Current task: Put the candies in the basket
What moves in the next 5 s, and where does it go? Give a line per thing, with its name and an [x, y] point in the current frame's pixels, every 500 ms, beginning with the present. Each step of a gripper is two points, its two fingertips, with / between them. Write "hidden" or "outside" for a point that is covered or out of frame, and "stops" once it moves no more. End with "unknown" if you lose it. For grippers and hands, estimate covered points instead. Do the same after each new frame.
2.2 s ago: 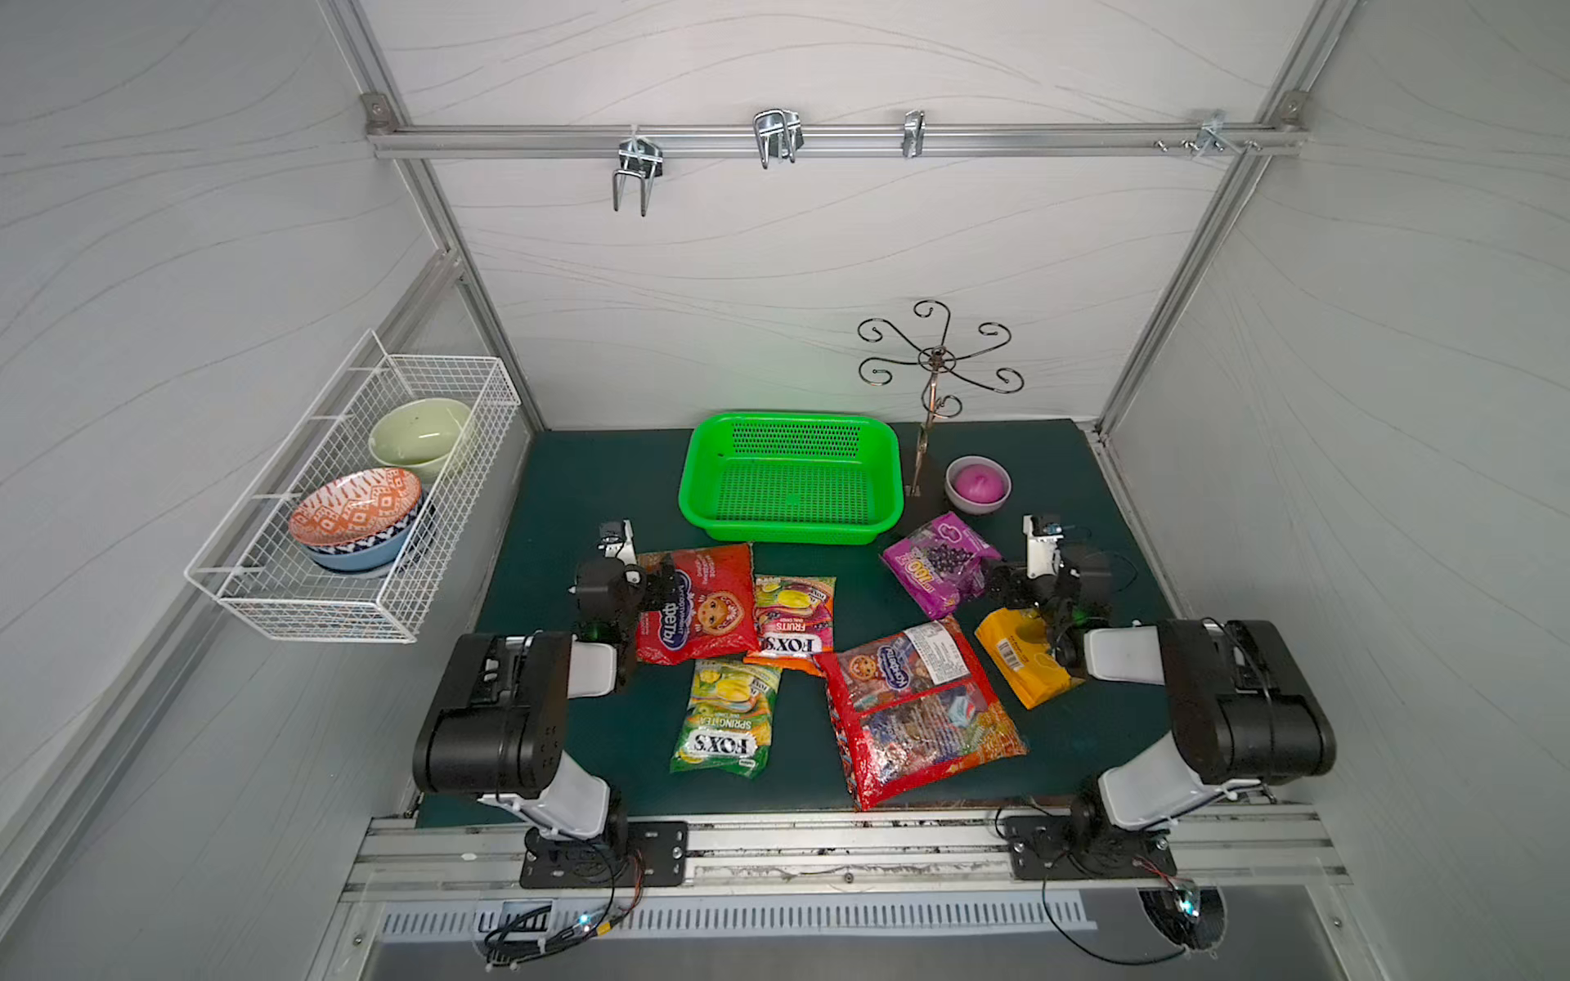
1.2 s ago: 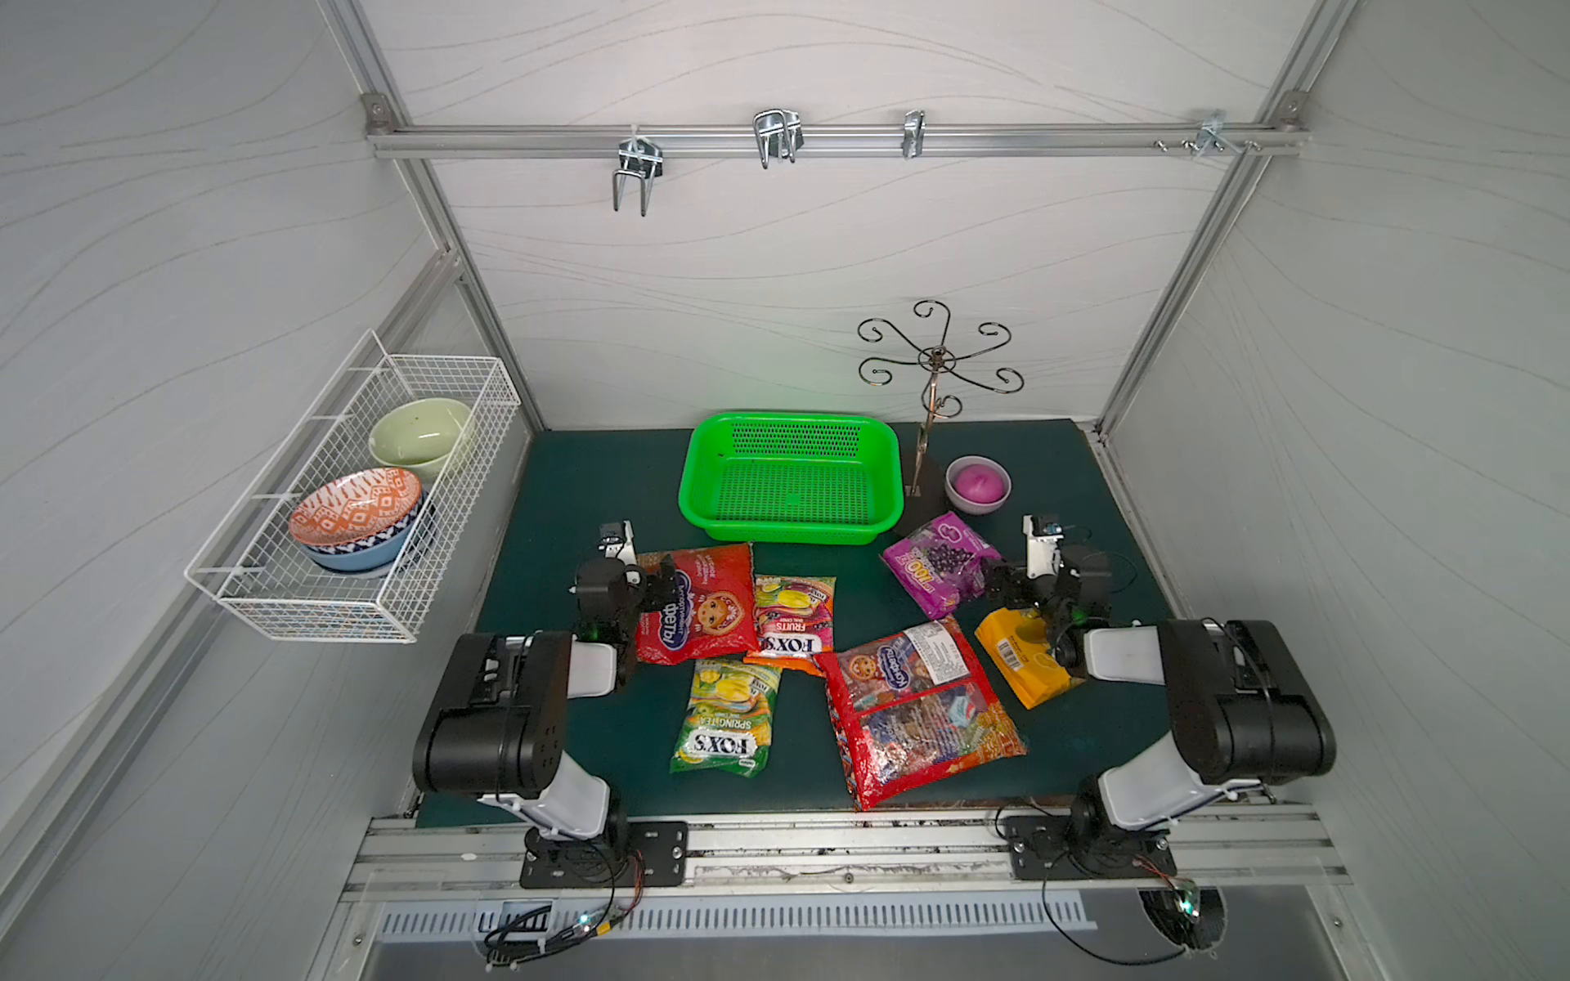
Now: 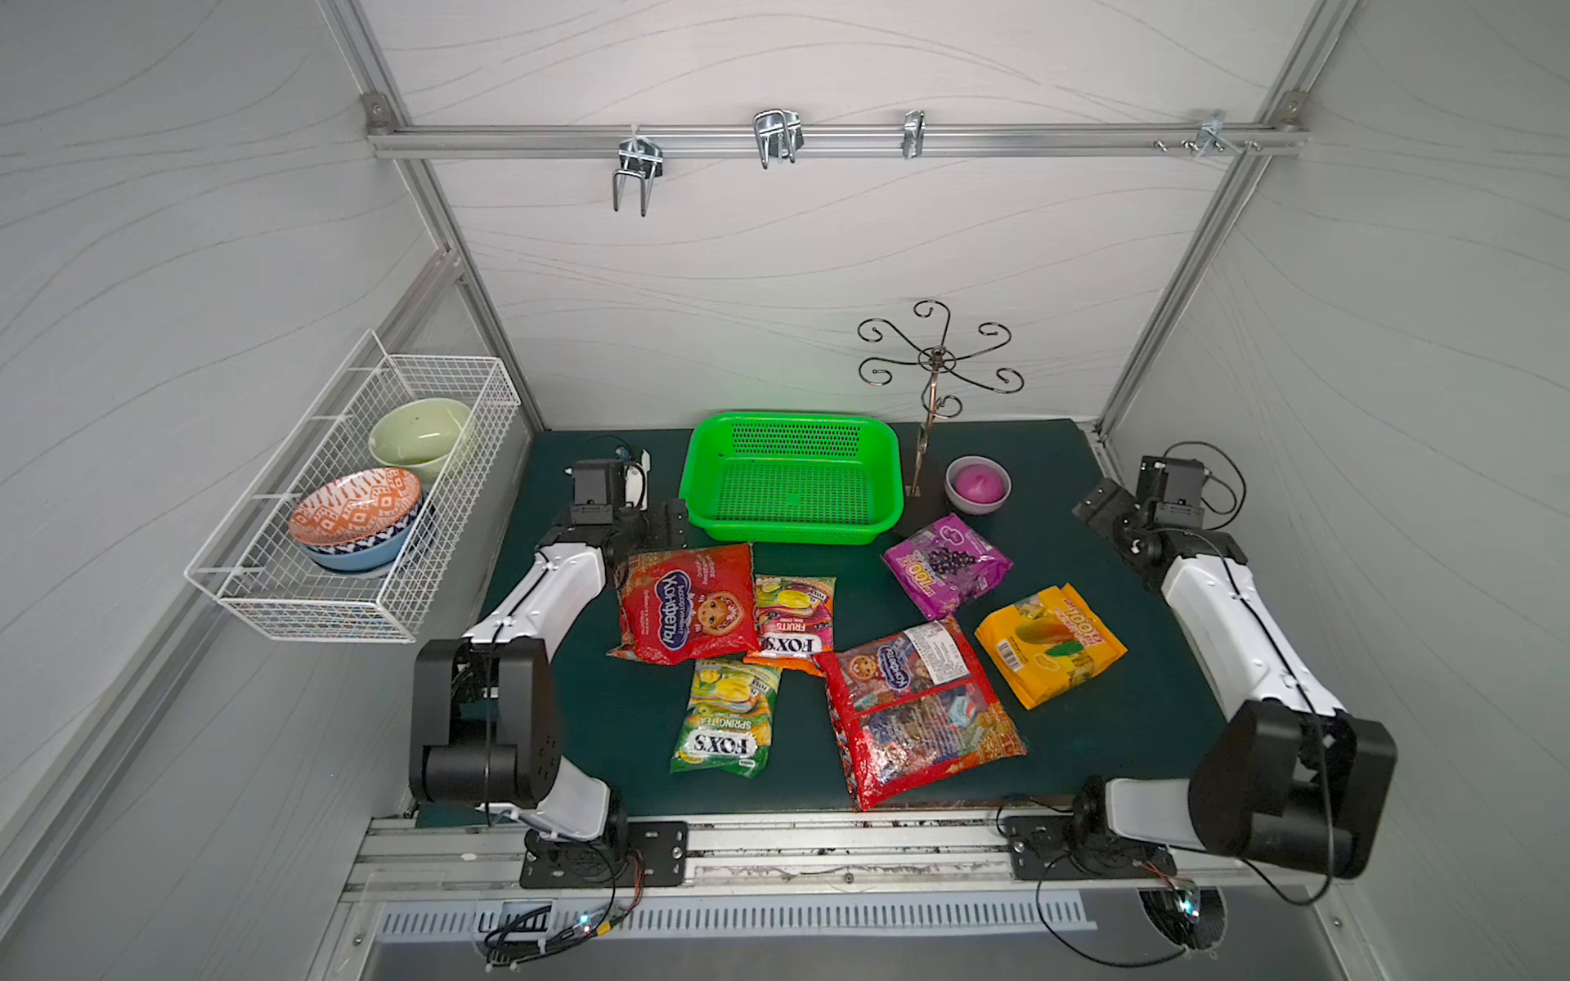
robot's left gripper: [633, 513]/[688, 514] [625, 539]/[682, 544] [612, 583]/[668, 591] [596, 606]/[651, 608] [591, 619]/[630, 618] [595, 630]/[620, 628] [597, 623]/[620, 622] [597, 620]/[618, 619] [589, 613]/[613, 613] [595, 596]/[609, 595] [611, 596]/[621, 595]
robot's right gripper: [1083, 499]/[1134, 537] [1012, 528]/[1066, 553] [838, 559]/[891, 545] [744, 595]/[785, 564] [753, 569]/[787, 551] [747, 607]/[765, 596] [744, 623]/[757, 616] [747, 620]/[747, 620] [739, 625]/[739, 624] [748, 609]/[764, 603] [744, 601]/[755, 597]

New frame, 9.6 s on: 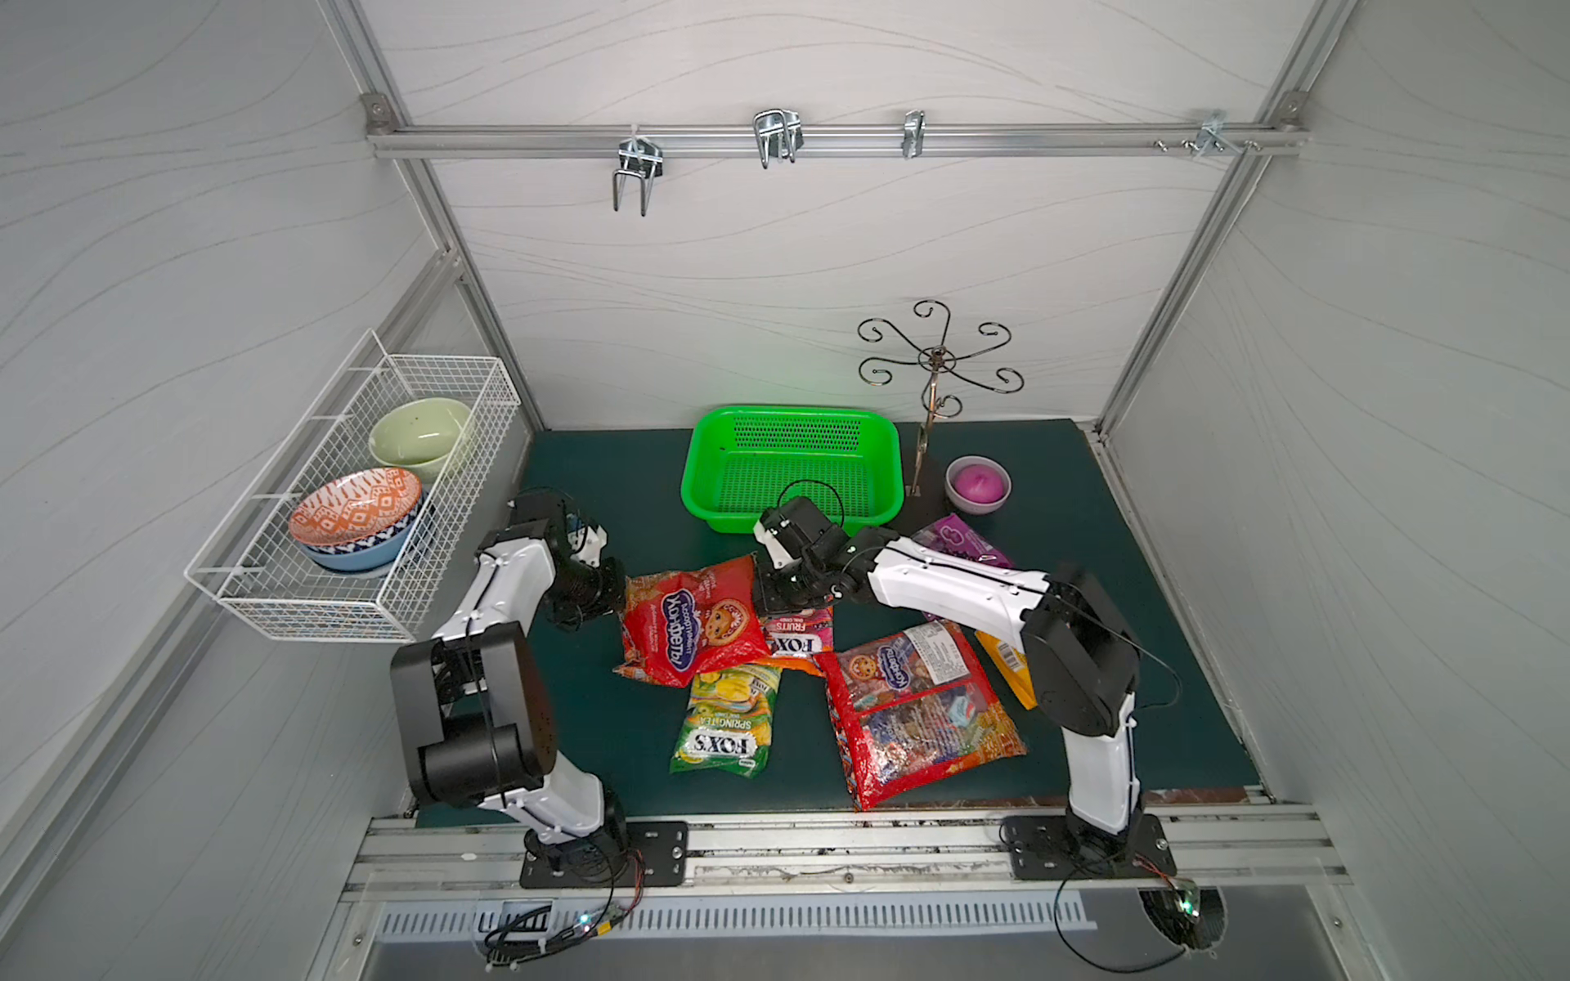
red Alpenliebe candy bag: [689, 620] [702, 587] [734, 536] [758, 493] [756, 497] [730, 525] [708, 548] [723, 529] [737, 512] [731, 527] [726, 527]
green plastic basket: [792, 468] [792, 468] [792, 468] [792, 468] [792, 468] [770, 489] [746, 512] stops
robot's left gripper: [626, 603]/[626, 603] [625, 577]/[625, 577] [669, 512]/[669, 512] [699, 461]/[699, 461] [708, 469]/[708, 469] [685, 509]/[685, 509] [650, 539]/[650, 539] [652, 508]/[652, 508] stops
robot's right gripper: [749, 609]/[749, 609] [758, 574]/[758, 574] [806, 511]/[806, 511] [820, 489]/[820, 489] [825, 478]/[825, 478] [797, 513]/[797, 513] [768, 545]/[768, 545] [781, 496]/[781, 496] [792, 489]/[792, 489] stops

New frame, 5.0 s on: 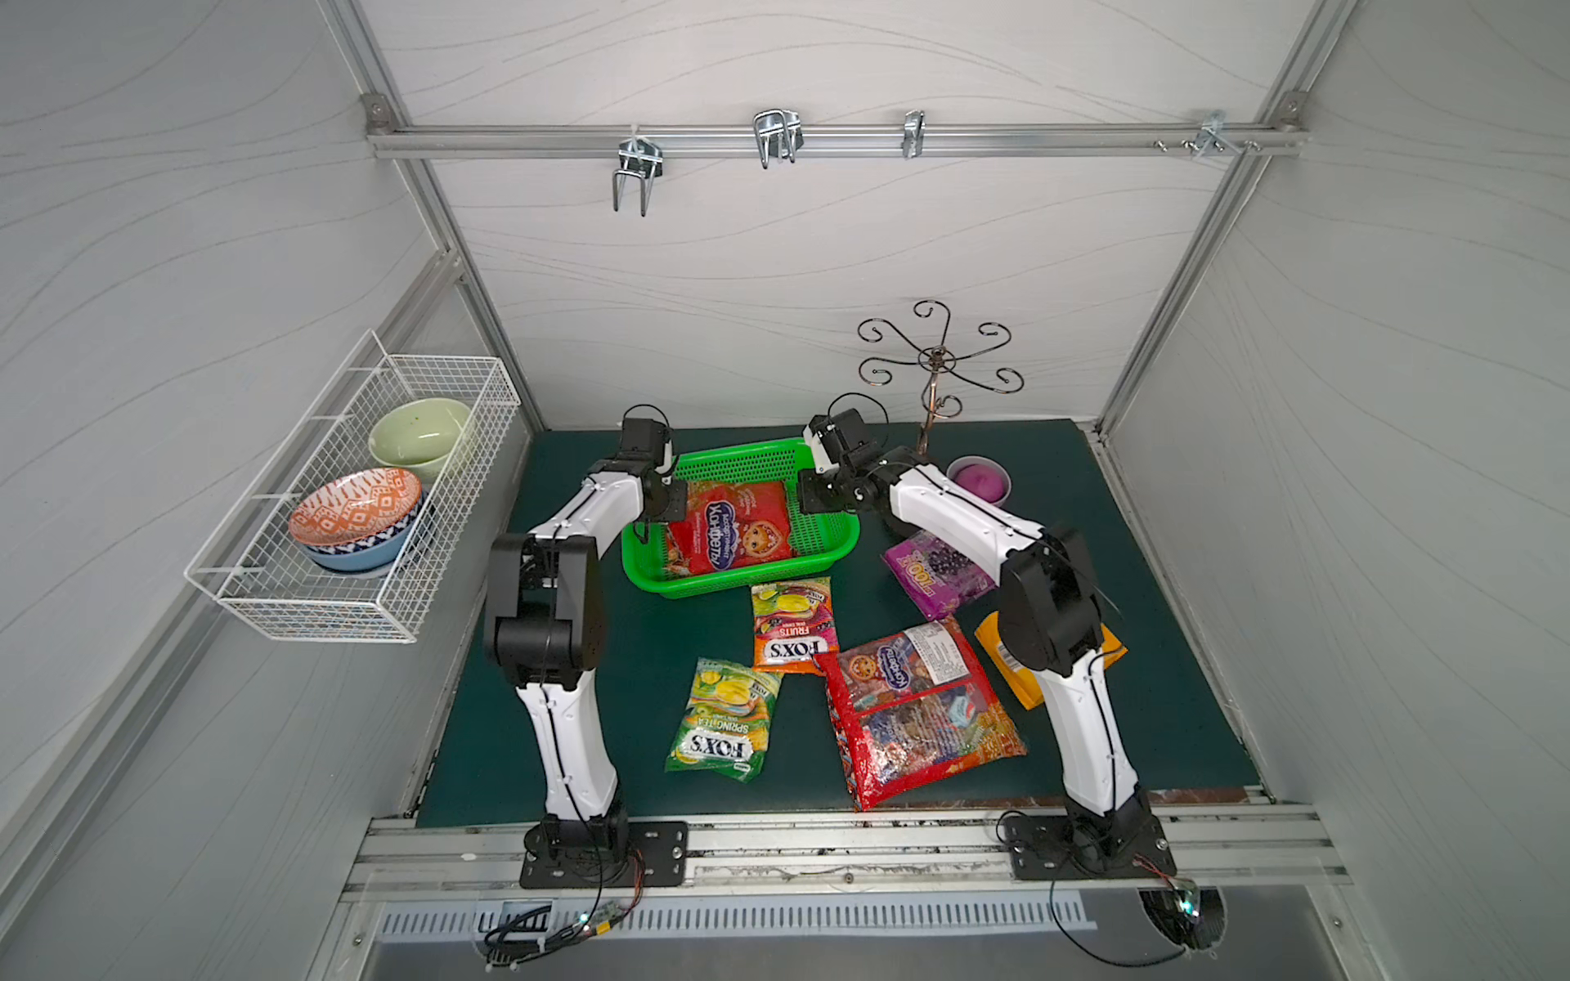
robot's left gripper: [664, 505]/[664, 505] [638, 479]/[655, 481] [621, 493]/[659, 496] [602, 513]/[662, 511] [620, 531]/[676, 526] [628, 533]/[682, 528] [628, 503]/[684, 500] [655, 509]/[704, 516] [694, 591]/[737, 591] [738, 620]/[777, 612] [745, 617]/[785, 614]
robot's right gripper: [793, 500]/[797, 500] [802, 532]/[835, 517] [822, 518]/[824, 517] [806, 521]/[807, 521] [788, 529]/[789, 529] [763, 536]/[773, 534] [777, 495]/[796, 491] [800, 531]/[837, 511] [824, 641]/[869, 611] [824, 612]/[849, 613] [823, 616]/[846, 618]

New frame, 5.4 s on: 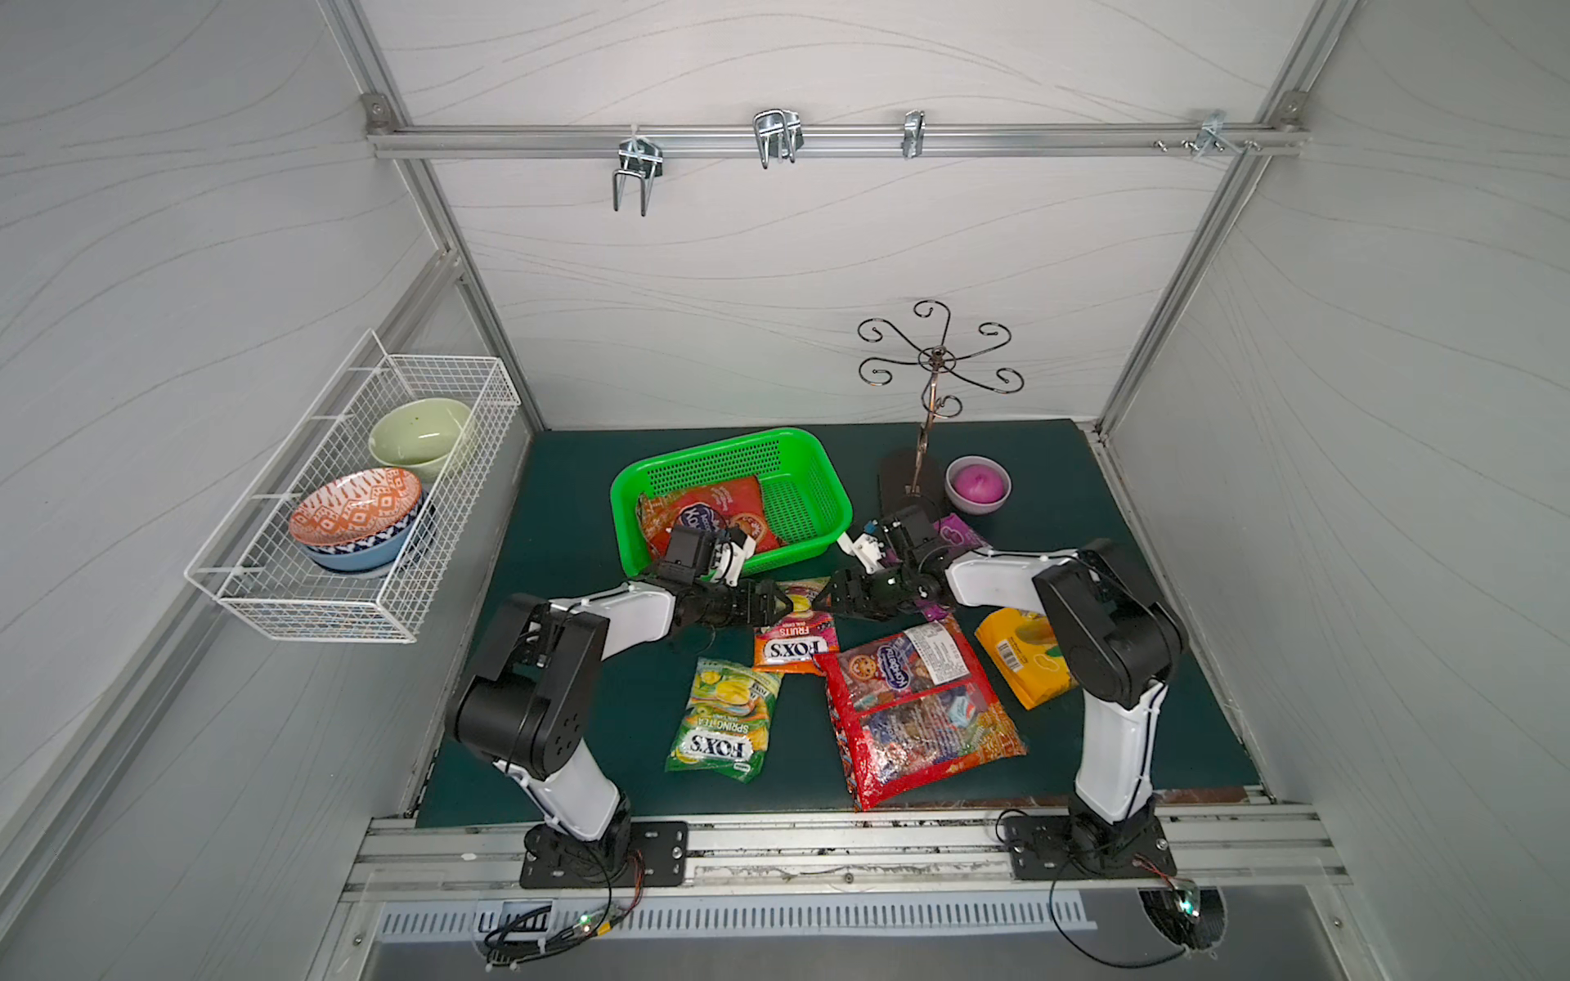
orange Fox's candy bag: [795, 625] [796, 628] [798, 630] [802, 619] [806, 579] [783, 518] [786, 490] stops
robot's left gripper: [757, 608]/[794, 608] [769, 606]/[793, 605] [777, 609]/[793, 609] [767, 620]/[790, 622] [743, 583]/[770, 596] [665, 563]/[703, 577] [650, 578]/[689, 591] [652, 590]/[690, 603] stops
robot's right gripper: [813, 612]/[834, 615] [807, 618]/[821, 622] [812, 616]/[816, 618] [818, 609]/[819, 610] [816, 563]/[818, 563] [789, 496]/[791, 496] [779, 476]/[783, 476] [796, 464]/[798, 463] [793, 475]/[796, 473] stops

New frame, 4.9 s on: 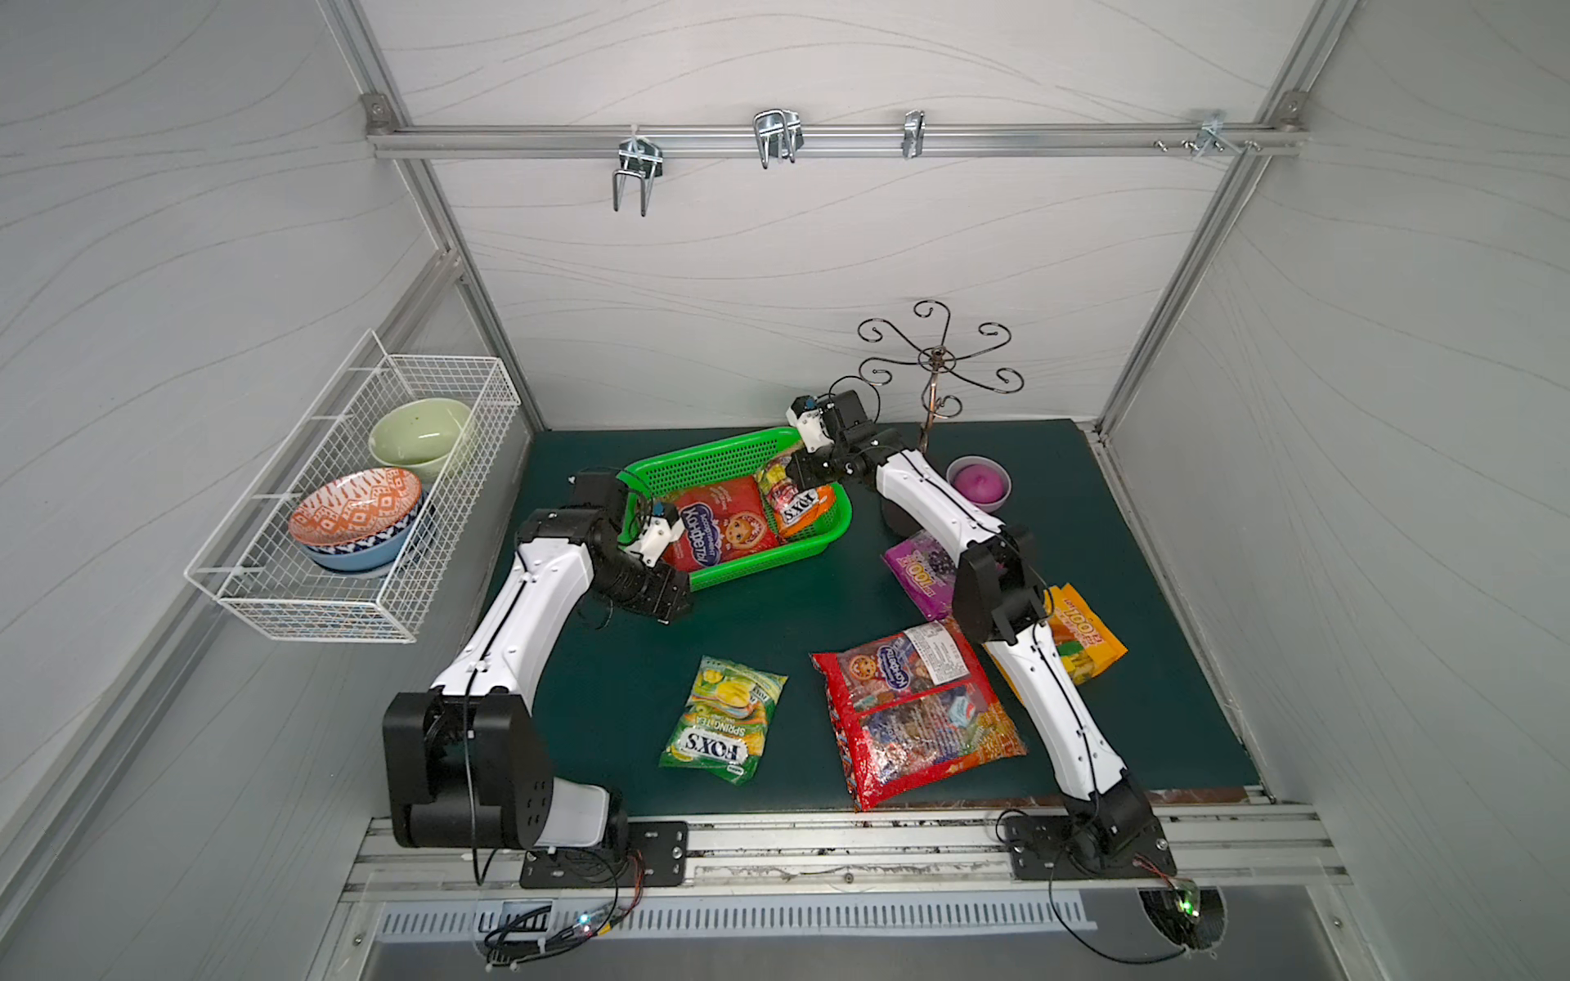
robot's left gripper: [655, 595]/[692, 607] [655, 595]/[692, 607] [656, 595]/[693, 607] [657, 595]/[693, 607] [657, 595]/[694, 607] [658, 596]/[694, 607] [665, 598]/[701, 609] [680, 605]/[712, 619] [674, 646]/[702, 668] [669, 689]/[691, 716] [685, 701]/[702, 734]
robot's right gripper: [783, 474]/[785, 473] [785, 468]/[787, 468] [786, 474]/[790, 474] [781, 472]/[803, 460] [791, 452]/[791, 452] [797, 487]/[801, 485] [788, 490]/[798, 483] [763, 489]/[805, 450] [792, 658]/[797, 591] [811, 736]/[793, 676] [796, 704]/[785, 660]

